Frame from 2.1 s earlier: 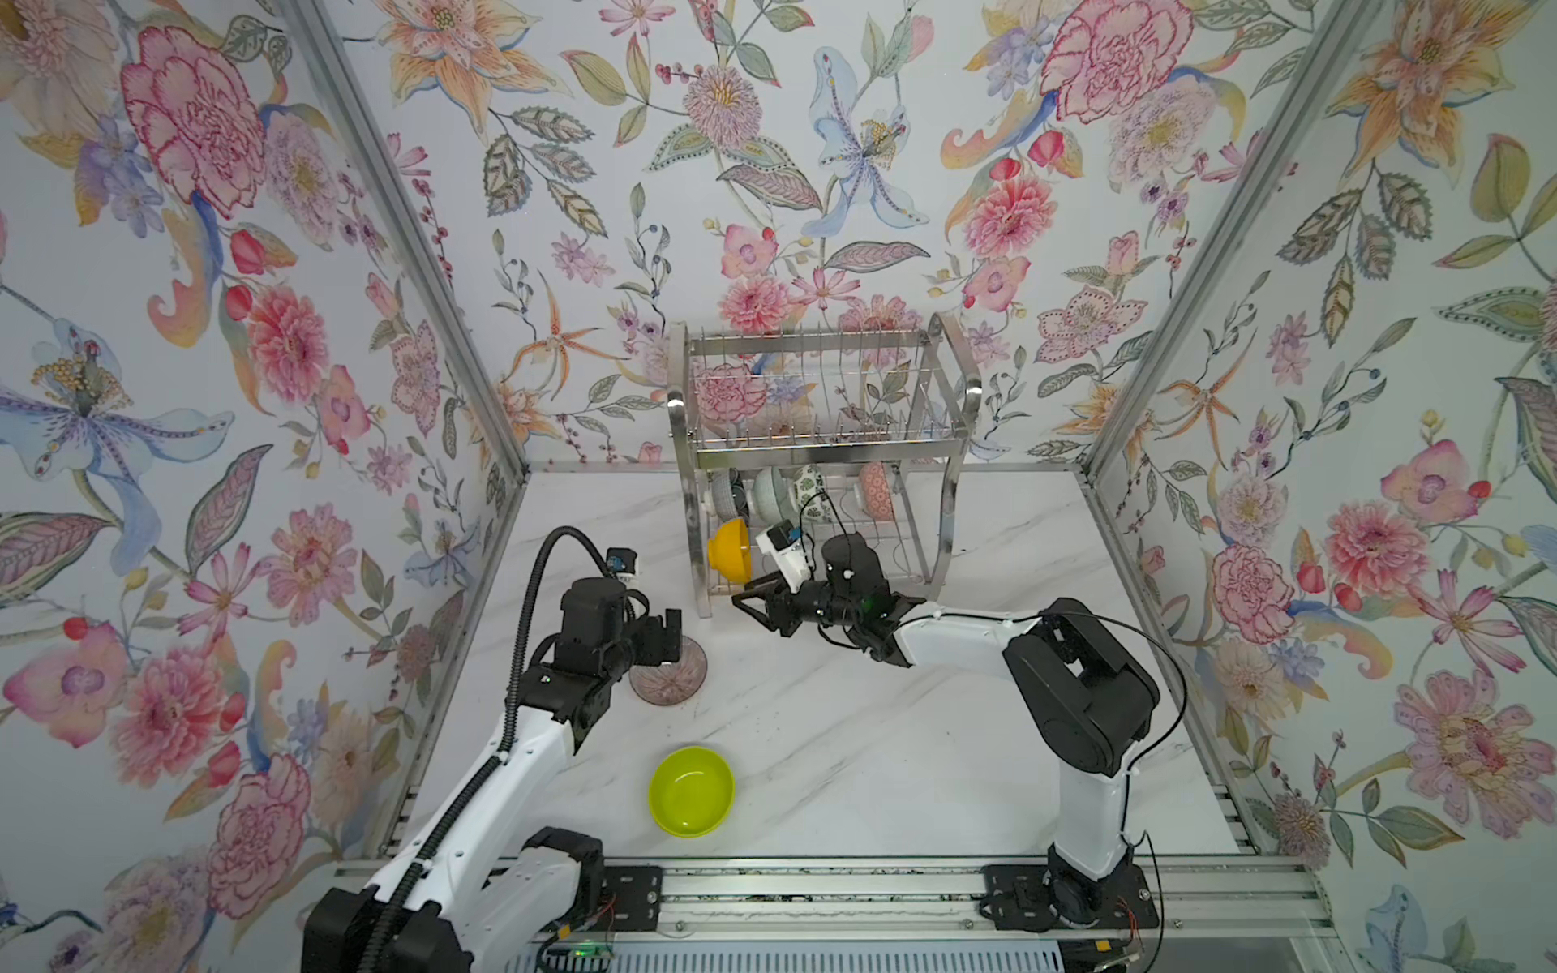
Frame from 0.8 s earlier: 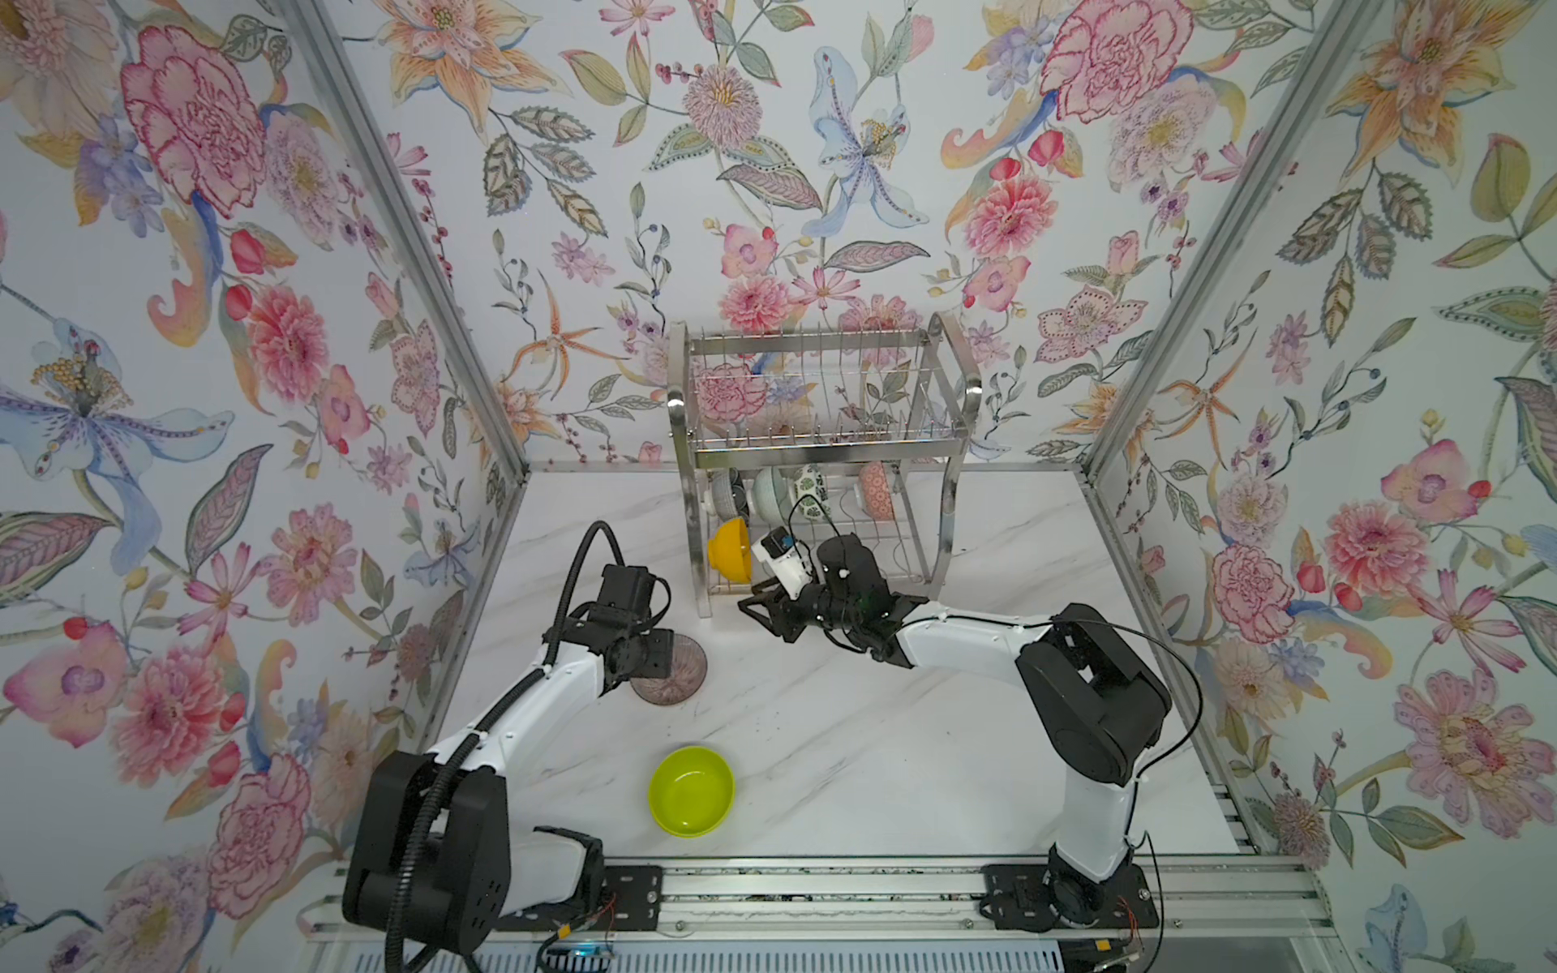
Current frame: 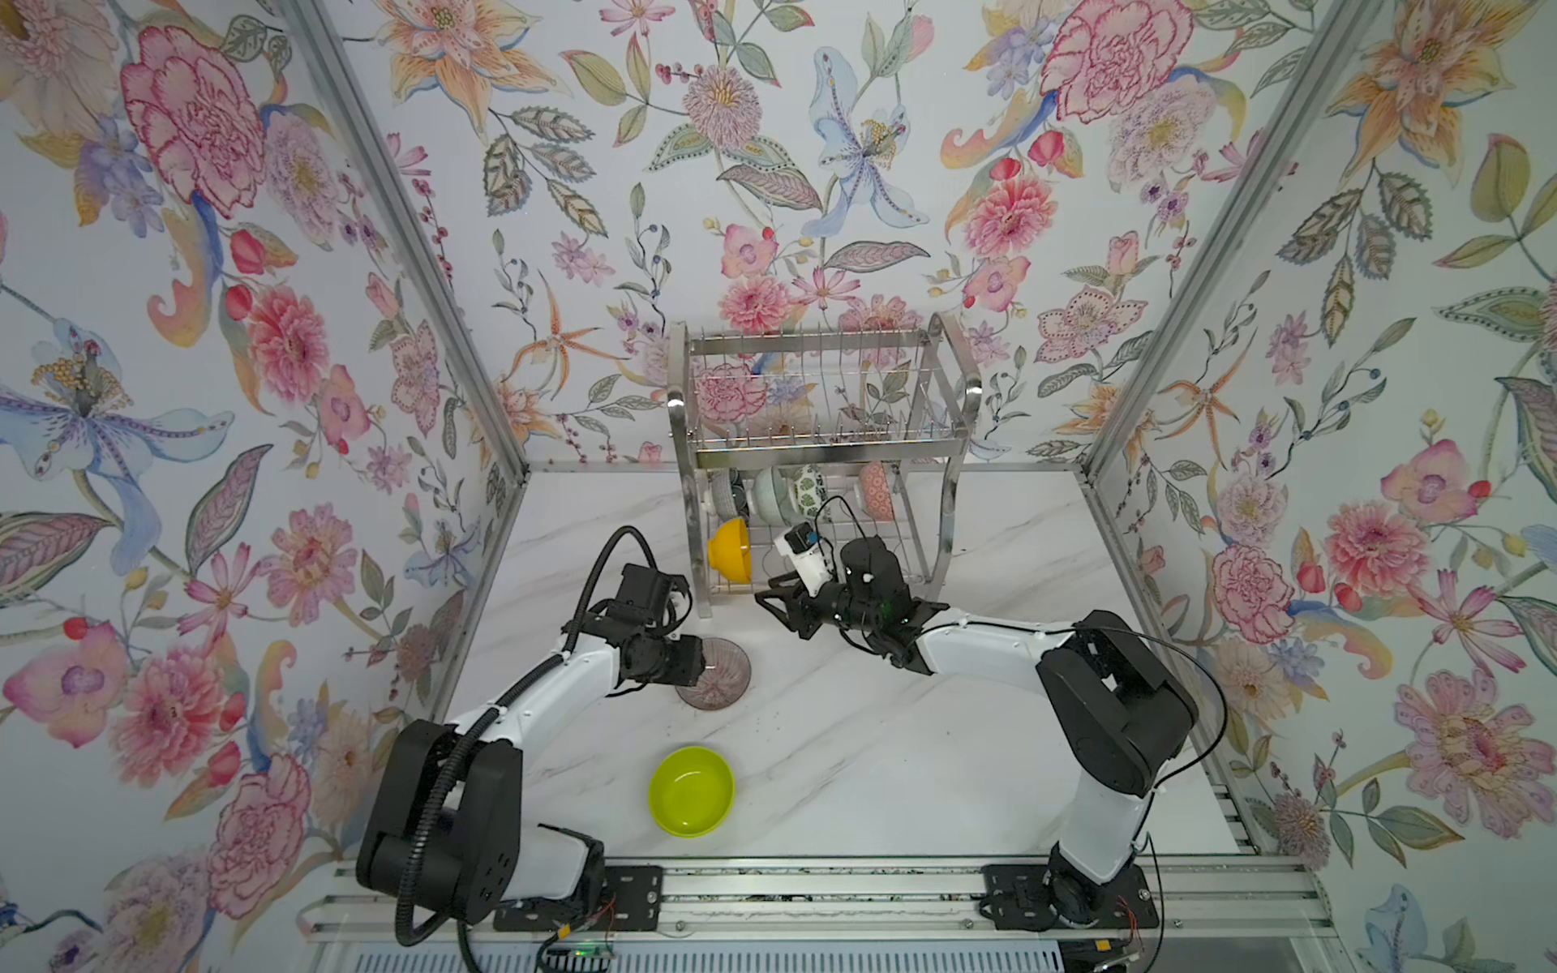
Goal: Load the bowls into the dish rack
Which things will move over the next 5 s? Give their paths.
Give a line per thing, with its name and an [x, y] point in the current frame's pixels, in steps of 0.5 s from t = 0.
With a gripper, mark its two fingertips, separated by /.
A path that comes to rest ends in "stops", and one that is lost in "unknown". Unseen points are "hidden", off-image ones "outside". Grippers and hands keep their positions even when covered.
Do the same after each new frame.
pink patterned bowl: [713, 674] [735, 676] [735, 676] [735, 676] [735, 676] [735, 676] [735, 675] [737, 671] [745, 665] [768, 641] [777, 600]
robot's left gripper: [678, 664]/[705, 666] [697, 657]/[725, 661] [678, 644]/[712, 647] [665, 643]/[701, 646] [659, 642]/[696, 644] [659, 642]/[696, 645] [659, 642]/[696, 645] [657, 642]/[697, 644] [652, 635]/[700, 639] [639, 621]/[700, 629] [636, 614]/[698, 622]
robot's right gripper: [756, 597]/[769, 585] [762, 622]/[772, 603] [759, 682]/[760, 652] [765, 702]/[760, 672] [762, 714]/[754, 689] [760, 717]/[752, 695] [757, 717]/[752, 704] [752, 710]/[750, 707] [752, 707]/[751, 705] [754, 679]/[754, 677] [761, 645]/[761, 643]

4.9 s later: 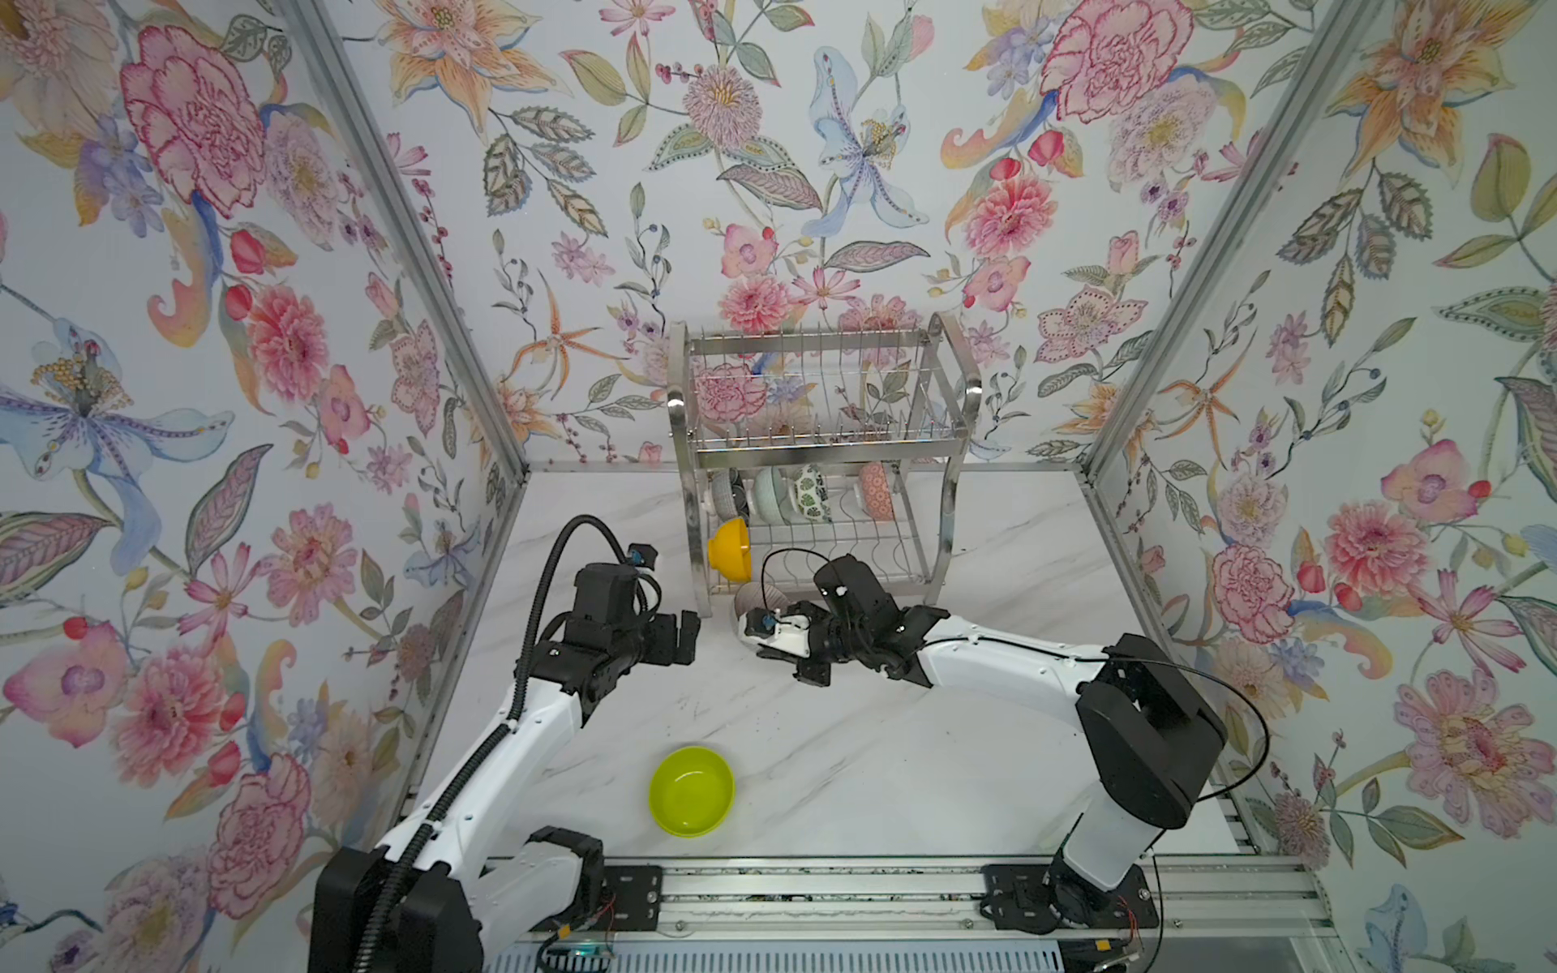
pink patterned bowl: [776, 608] [781, 569] [787, 550] [793, 532] [791, 525] [779, 523] [785, 532] [778, 541] stops
robot's right gripper: [759, 653]/[759, 651] [767, 601]/[767, 600] [773, 552]/[774, 550] [786, 536]/[786, 535] [787, 524]/[788, 524] [783, 510]/[783, 511] [788, 517]/[788, 518] [780, 521]/[780, 522] stops

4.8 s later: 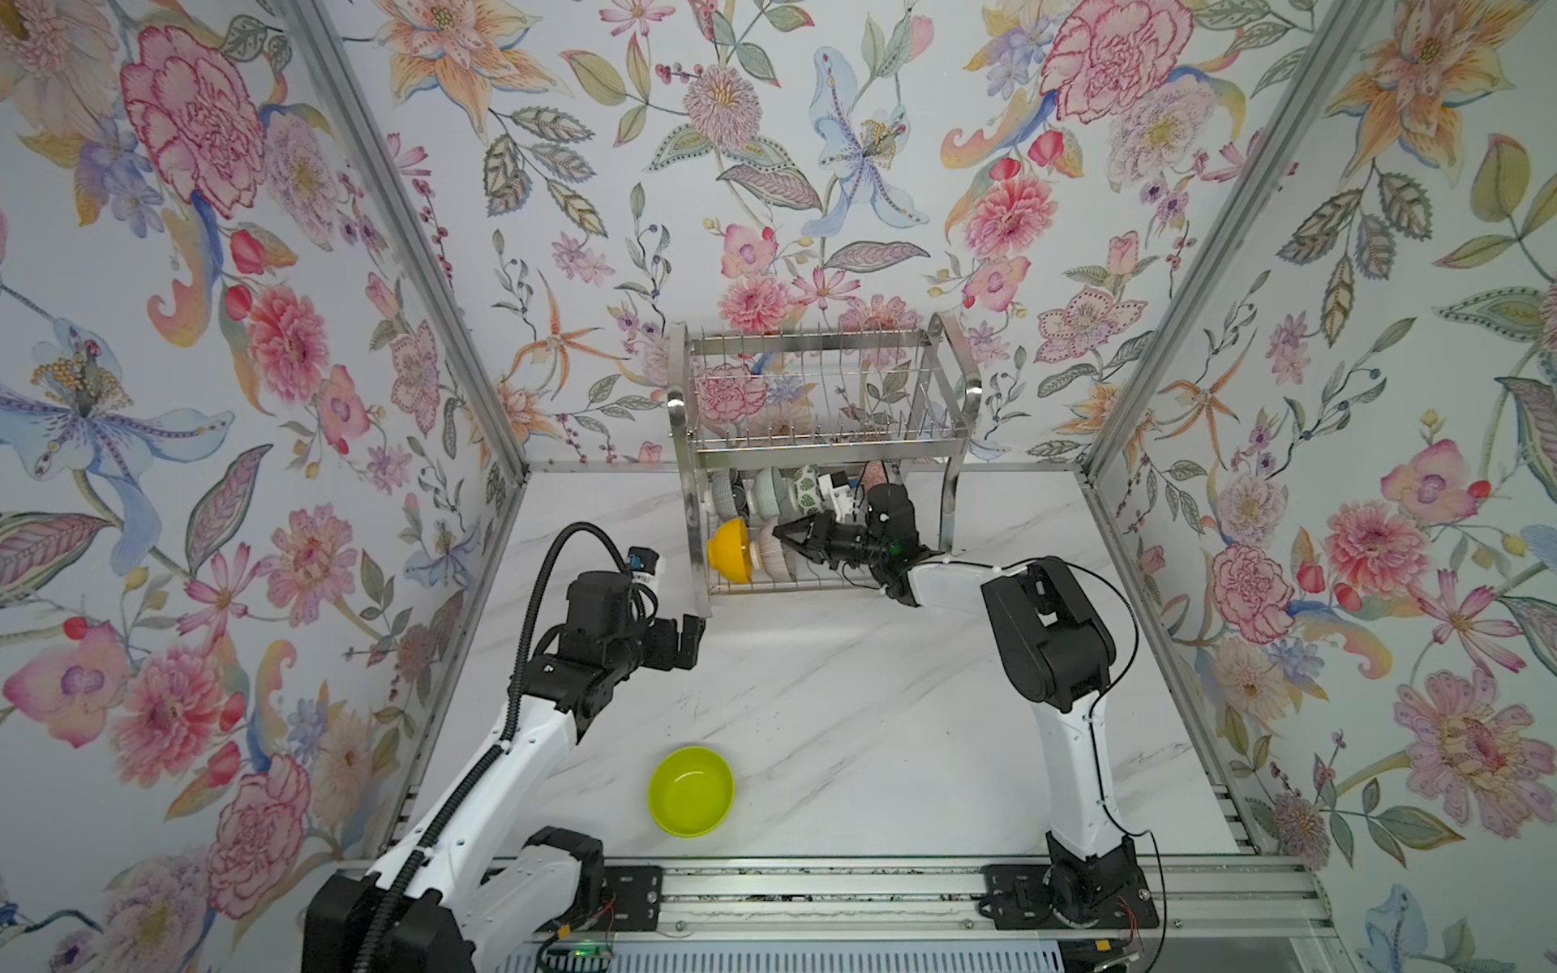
robot's left gripper: [643, 613]/[703, 623] [643, 613]/[703, 624] [642, 613]/[703, 623] [642, 613]/[702, 624] [641, 613]/[702, 623] [640, 615]/[701, 624] [634, 618]/[696, 626] [633, 619]/[695, 628] [628, 622]/[690, 630] [591, 623]/[659, 624] [571, 630]/[639, 623]
robot's right gripper: [775, 531]/[777, 533] [775, 527]/[780, 531] [784, 526]/[791, 529] [787, 535]/[798, 536] [777, 554]/[790, 551] [756, 603]/[770, 594] [738, 652]/[751, 639] [727, 682]/[740, 664] [720, 720]/[731, 699] [724, 740]/[733, 718] [718, 749]/[726, 725]

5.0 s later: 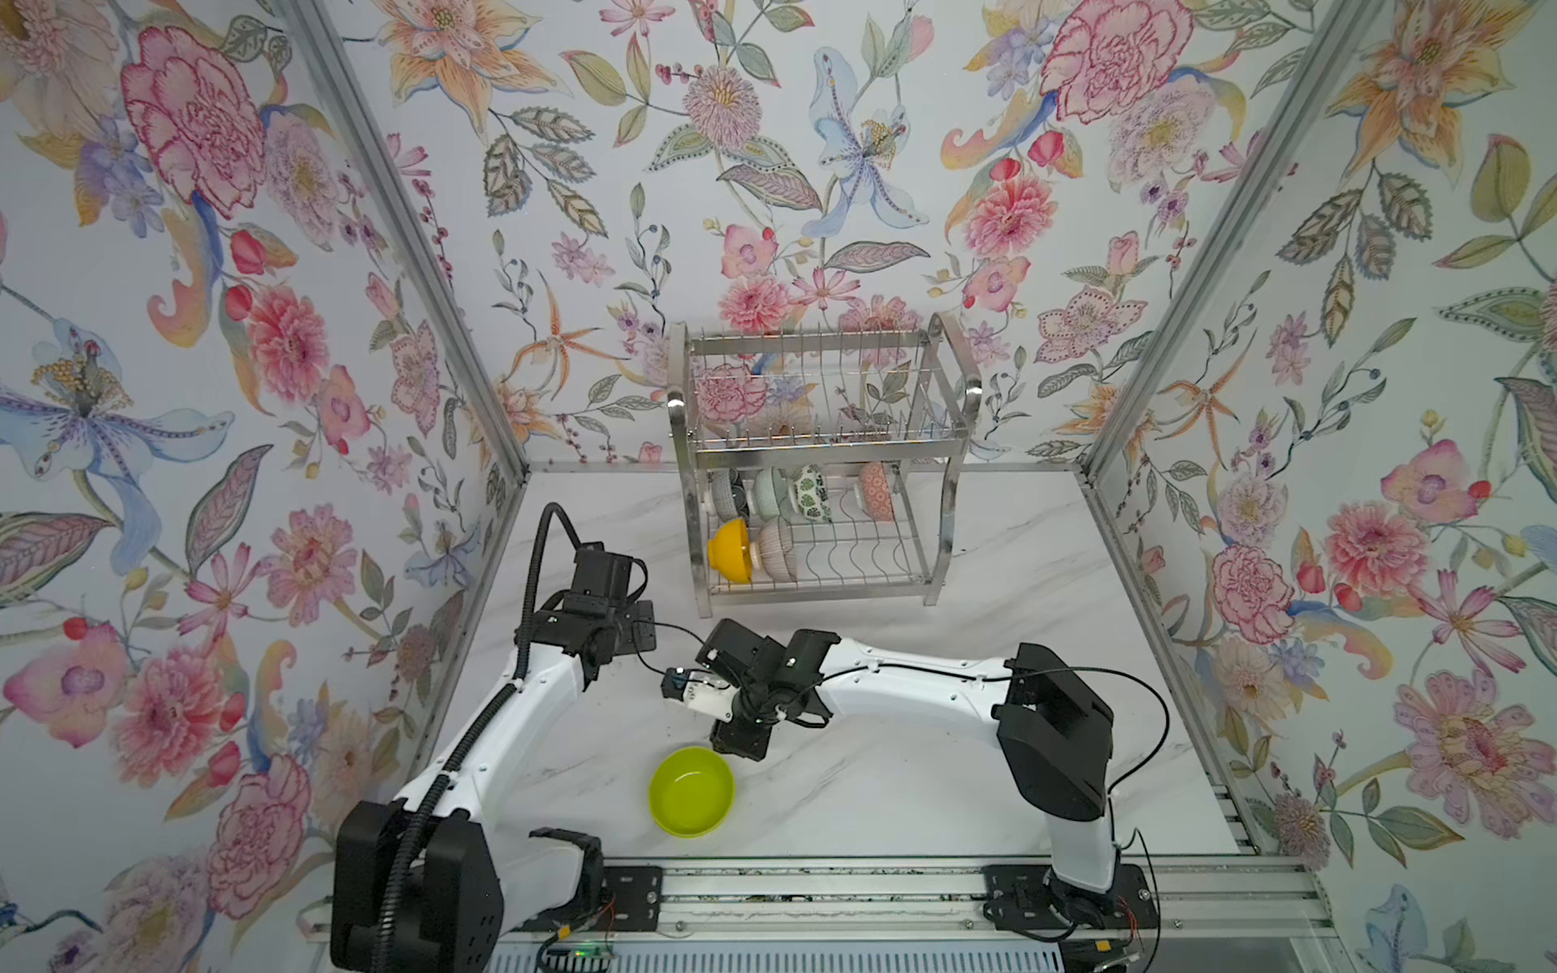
lime green bowl: [691, 791] [691, 791] [691, 791] [692, 789] [694, 788] [703, 780] [743, 735] [793, 680] [803, 669] stops
robot's left gripper: [569, 631]/[636, 623] [558, 633]/[626, 622] [552, 633]/[620, 622] [552, 633]/[620, 622] [552, 633]/[620, 622] [553, 633]/[621, 623] [555, 634]/[623, 623] [560, 634]/[628, 623] [573, 632]/[640, 624] [603, 623]/[668, 622] [622, 622]/[685, 627]
robot's right gripper: [718, 750]/[725, 726] [713, 758]/[720, 733] [710, 766]/[715, 741] [706, 758]/[712, 736] [708, 754]/[712, 744] [713, 746]/[714, 743] [758, 703]/[759, 702] [819, 655]/[822, 652] [818, 636]/[830, 626] [809, 617]/[825, 602] [794, 689]/[806, 663]

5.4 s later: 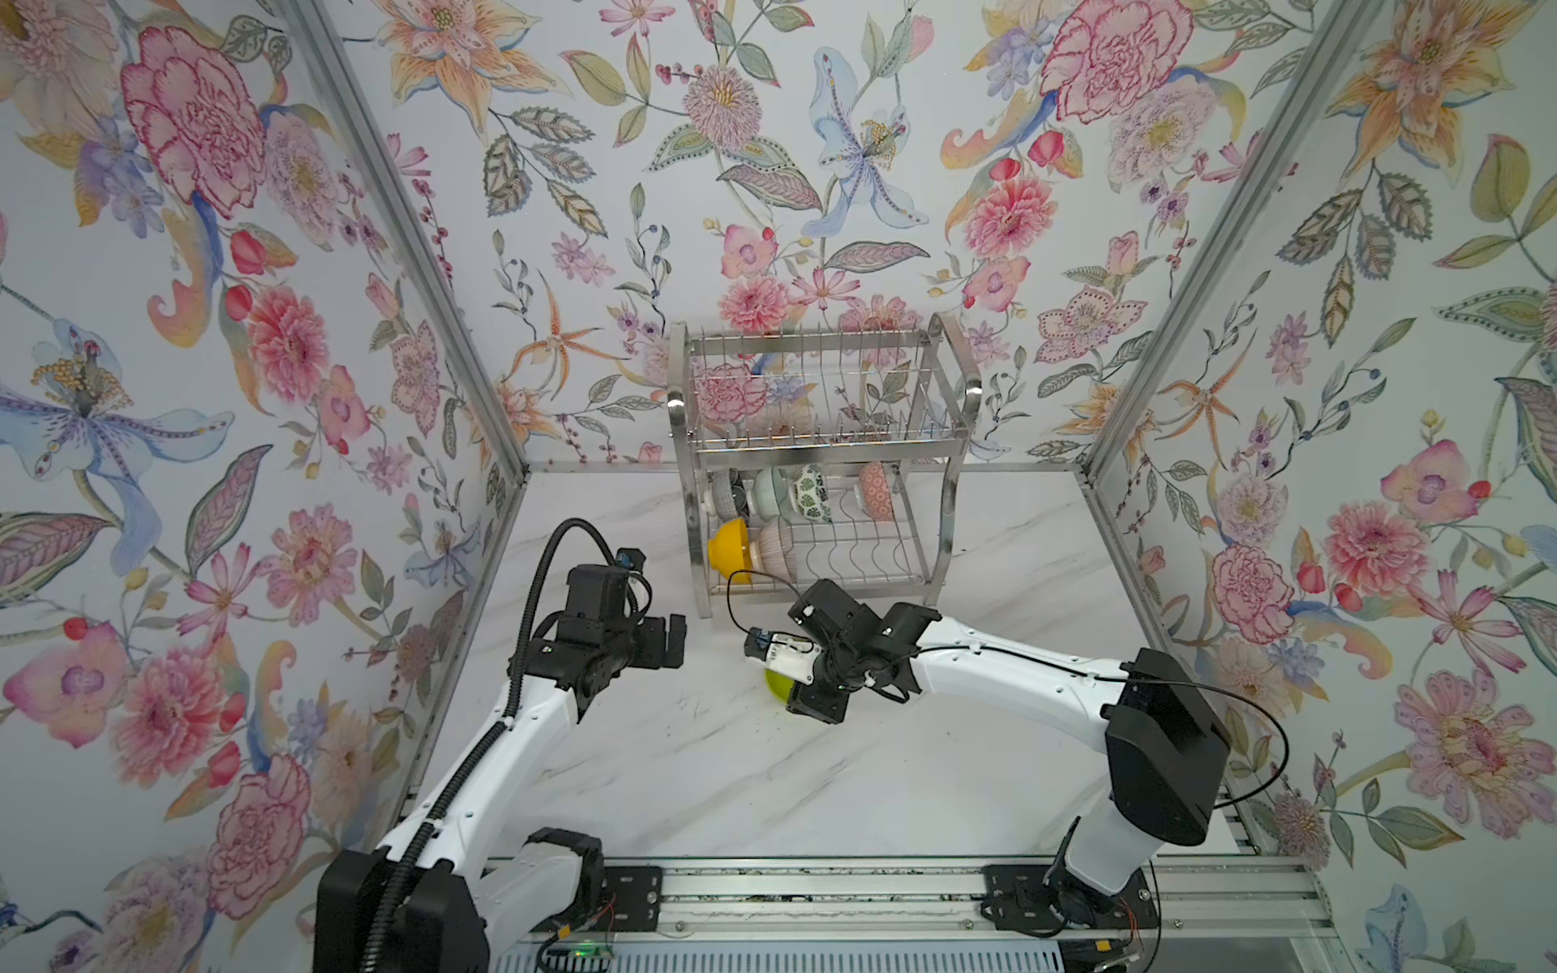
lime green bowl: [803, 669] hidden hidden hidden hidden [810, 625] [816, 600] [825, 569] [834, 544] [828, 544] [821, 547]
robot's right gripper: [790, 709]/[798, 680] [787, 712]/[794, 687] [788, 716]/[793, 698] [789, 700]/[790, 697] [787, 696]/[788, 694] [790, 665]/[790, 663] [803, 618]/[803, 617] [807, 566]/[808, 566] [818, 549]/[819, 549] stops

